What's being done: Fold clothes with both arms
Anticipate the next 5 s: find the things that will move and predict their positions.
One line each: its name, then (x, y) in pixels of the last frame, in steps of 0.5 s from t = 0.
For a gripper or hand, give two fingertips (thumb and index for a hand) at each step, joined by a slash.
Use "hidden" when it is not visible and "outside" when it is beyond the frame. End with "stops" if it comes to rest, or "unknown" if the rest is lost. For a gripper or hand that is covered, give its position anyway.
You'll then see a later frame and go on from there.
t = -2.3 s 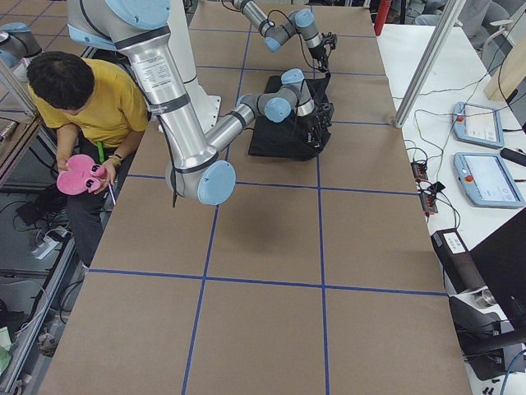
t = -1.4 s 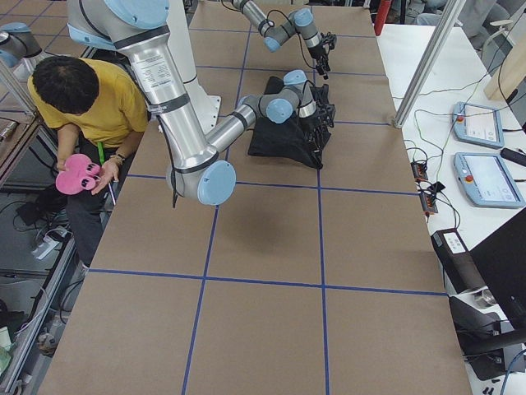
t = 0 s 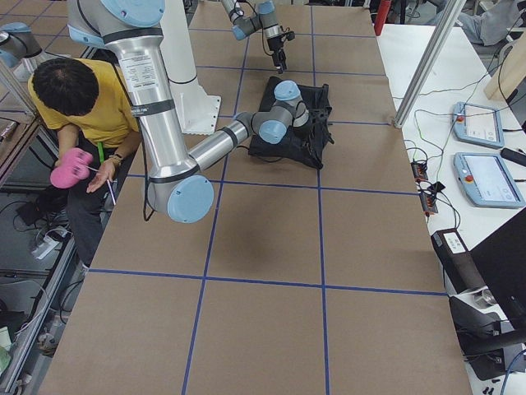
black garment: (293, 123) (293, 123) (293, 123) (293, 120) (294, 116) (294, 112) (304, 104) (316, 96) (324, 92) stops
pink plush toy: (71, 169) (70, 164) (61, 158) (61, 158) (69, 164) (77, 170) (78, 170) (76, 169) (74, 168) stops
hand on the left: (64, 160)/(57, 166) (65, 155)/(57, 161) (67, 150)/(67, 164) (68, 152)/(70, 167) (68, 158)/(65, 169) (68, 165)/(61, 171) (67, 165)/(59, 169) (66, 163)/(58, 167) (65, 160)/(57, 164) stops
hand on the right: (97, 171)/(87, 191) (97, 170)/(86, 190) (96, 171)/(85, 188) (97, 171)/(85, 187) (98, 170)/(85, 187) (98, 170)/(85, 187) (98, 168)/(84, 185) (98, 167)/(82, 182) stops
robot's left gripper: (285, 71)/(281, 75) (276, 78)/(272, 82) (274, 80)/(270, 84) (273, 83)/(271, 85) (272, 82)/(272, 82) (286, 72)/(286, 72) (318, 64)/(318, 64) (351, 67)/(351, 67) (362, 56)/(359, 61) (357, 39)/(350, 48) (353, 39)/(347, 47)
robot's right gripper: (311, 140)/(311, 157) (311, 138)/(311, 155) (311, 138)/(311, 155) (311, 138)/(311, 156) (311, 138)/(311, 156) (311, 138)/(311, 156) (311, 138)/(311, 155) (311, 137)/(311, 154) (312, 134)/(312, 151) (321, 118)/(319, 134) (317, 103)/(312, 118)

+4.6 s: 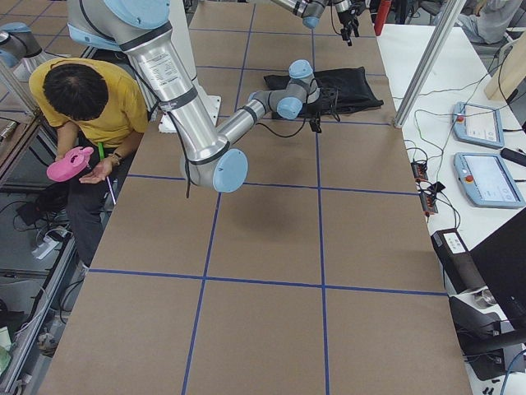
pink plush toy: (70, 165) (73, 165) (76, 166) (75, 166) (71, 166) (69, 166) (81, 168) (75, 170) (68, 173) (69, 170) (72, 167)
hand on the left: (63, 157)/(57, 161) (65, 158)/(56, 162) (66, 159)/(56, 163) (65, 158)/(53, 163) (62, 157)/(48, 161) (61, 156)/(44, 159) (78, 151)/(62, 156) (73, 154)/(59, 158) (68, 158)/(57, 159) (64, 157)/(53, 163) (63, 155)/(49, 166)
hand on the right: (92, 169)/(80, 180) (94, 168)/(81, 180) (97, 167)/(83, 179) (96, 165)/(85, 178) (92, 163)/(86, 176) (89, 161)/(88, 176) (91, 167)/(95, 179) (92, 168)/(92, 180) (93, 169)/(89, 181) (90, 165)/(87, 179) (88, 160)/(85, 178)
robot's right gripper: (322, 113)/(319, 129) (315, 101)/(310, 116) (314, 107)/(310, 117) (316, 110)/(312, 119) (316, 109)/(313, 117) (314, 110)/(311, 117) (314, 111)/(311, 118) (313, 113)/(311, 120) (314, 115)/(313, 117) (313, 113)/(313, 113) (300, 118)/(300, 119)

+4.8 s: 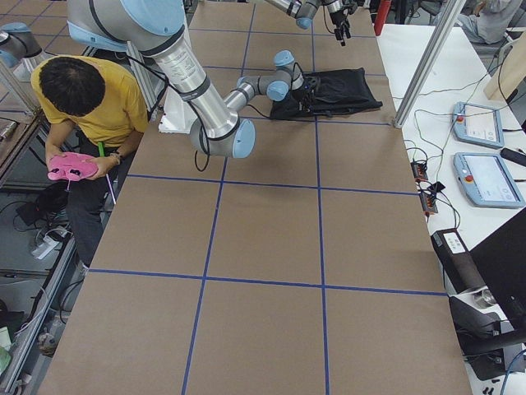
black garment: (323, 94) (317, 100) (311, 106) (308, 109) (308, 109) (308, 109) (308, 109) (308, 109) (308, 109) (307, 110) (305, 112)
hand on the left: (62, 155)/(49, 166) (63, 155)/(49, 165) (64, 155)/(49, 164) (66, 158)/(51, 167) (70, 162)/(55, 169) (73, 163)/(61, 169) (76, 164)/(67, 169) (77, 165)/(71, 171) (78, 167)/(74, 174) (82, 168)/(77, 176) (87, 169)/(82, 176)
hand on the right: (88, 160)/(85, 178) (88, 160)/(85, 177) (87, 160)/(85, 177) (88, 163)/(89, 179) (88, 165)/(92, 182) (86, 165)/(91, 181) (83, 165)/(89, 181) (82, 168)/(90, 183) (83, 173)/(92, 186) (86, 175)/(94, 188) (91, 177)/(97, 189)
robot's right gripper: (309, 114)/(309, 114) (292, 124)/(292, 125) (292, 124)/(292, 126) (296, 107)/(293, 117) (292, 105)/(288, 117) (289, 112)/(287, 118) (288, 113)/(287, 116) (289, 112)/(289, 113) (290, 114)/(290, 114) (282, 130)/(282, 130) (283, 121)/(282, 126)

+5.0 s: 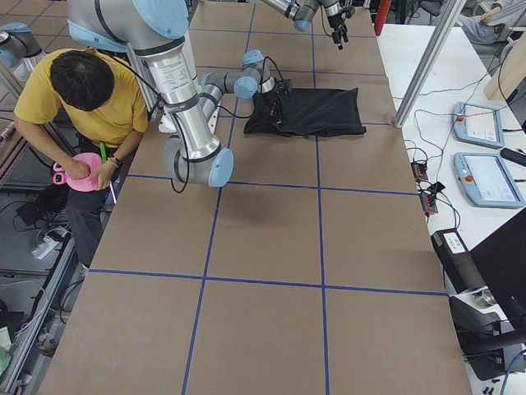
hand on the left: (88, 170)/(82, 176) (87, 170)/(82, 177) (86, 170)/(81, 177) (85, 167)/(80, 174) (84, 163)/(78, 170) (84, 163)/(78, 170) (86, 168)/(80, 175) (84, 169)/(77, 177) (77, 166)/(68, 175) (71, 164)/(59, 173) (74, 161)/(64, 168)
robot's left gripper: (345, 44)/(340, 51) (345, 45)/(340, 51) (345, 45)/(340, 52) (345, 45)/(340, 52) (345, 46)/(340, 52) (345, 46)/(340, 52) (344, 46)/(340, 52) (345, 46)/(340, 52) (345, 46)/(340, 52) (344, 45)/(340, 51) (323, 53)/(319, 56)
robot's right gripper: (283, 119)/(281, 125) (273, 111)/(269, 123) (268, 117)/(266, 125) (272, 122)/(272, 122) (270, 120)/(269, 123) (266, 119)/(264, 127) (266, 123)/(265, 125) (268, 125)/(268, 125) (266, 133)/(266, 133) (266, 126)/(264, 132) (272, 112)/(269, 126)

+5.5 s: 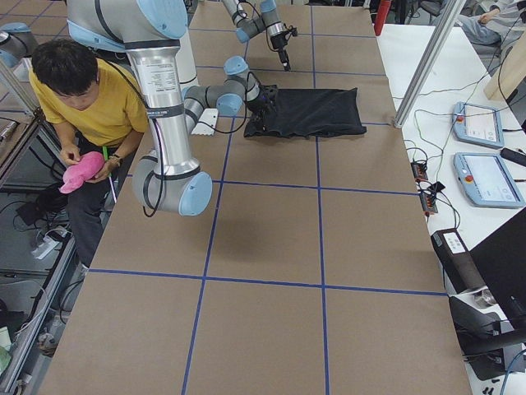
pink plush toy: (82, 171) (77, 166) (80, 161) (86, 160) (87, 160) (83, 156) (80, 152) (80, 150) stops
hand on the left: (80, 158)/(73, 163) (73, 153)/(67, 158) (71, 155)/(74, 170) (76, 153)/(79, 169) (78, 150)/(79, 166) (72, 151)/(77, 172) (70, 150)/(76, 172) (69, 148)/(75, 168) (70, 145)/(73, 163) (72, 143)/(70, 159) (72, 141)/(71, 157)
hand on the right: (97, 169)/(88, 181) (93, 165)/(86, 171) (92, 161)/(88, 168) (96, 161)/(92, 168) (97, 160)/(94, 167) (90, 154)/(89, 161) (86, 149)/(86, 157) (85, 146)/(86, 155) (84, 146)/(87, 155) stops
robot's left gripper: (290, 71)/(288, 72) (267, 80)/(269, 80) (259, 87)/(263, 88) (257, 89)/(261, 90) (257, 91)/(260, 92) (256, 93)/(258, 93) stops
robot's right gripper: (268, 115)/(266, 131) (267, 118)/(265, 135) (267, 118)/(265, 135) (267, 118)/(265, 134) (268, 117)/(265, 134) (268, 116)/(266, 133) (270, 113)/(267, 130) (278, 108)/(271, 124) (272, 112)/(263, 124) (268, 120)/(259, 132) (268, 119)/(259, 132)

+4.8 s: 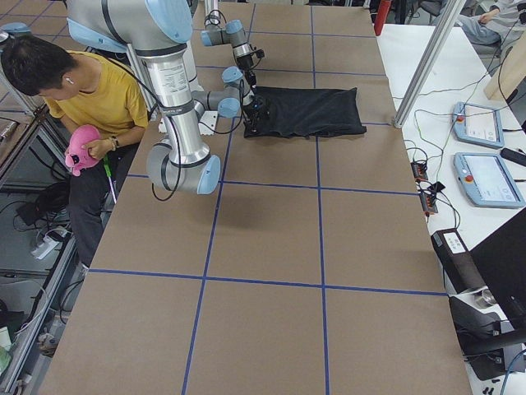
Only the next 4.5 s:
black garment: (305, 112) (305, 112) (305, 112) (301, 111) (297, 110) (288, 112) (279, 115) (277, 116) (282, 117) (287, 118)
pink plush toy: (82, 149) (83, 147) (85, 145) (85, 144) (86, 143) (86, 141) (87, 139) (87, 138) (87, 141) (86, 143)
hand on the left: (72, 142)/(69, 156) (71, 141)/(73, 157) (70, 140)/(77, 157) (70, 139)/(79, 158) (70, 138)/(82, 159) (72, 139)/(86, 161) (74, 140)/(90, 162) (75, 140)/(90, 163) (75, 140)/(85, 162) (75, 140)/(81, 161)
hand on the right: (83, 146)/(90, 156) (83, 138)/(89, 149) (84, 130)/(89, 143) (85, 127)/(90, 142) (86, 124)/(92, 141) (87, 126)/(93, 141) (88, 127)/(95, 141) (89, 129)/(95, 142) (91, 131)/(94, 145) (92, 133)/(92, 147)
robot's left gripper: (255, 94)/(255, 94) (255, 94)/(255, 94) (255, 94)/(255, 94) (255, 93)/(255, 93) (250, 82)/(250, 81) (238, 66)/(238, 66) (240, 66)/(240, 66) (257, 74)/(257, 74) (277, 79)/(277, 79) (297, 89)/(297, 89)
robot's right gripper: (268, 120)/(258, 133) (269, 118)/(260, 131) (268, 122)/(265, 126) (268, 120)/(268, 121) (255, 114)/(254, 115) (226, 100)/(225, 101) (241, 101)/(240, 102) (258, 98)/(257, 99) (274, 101)/(274, 102) (289, 103)/(288, 104)

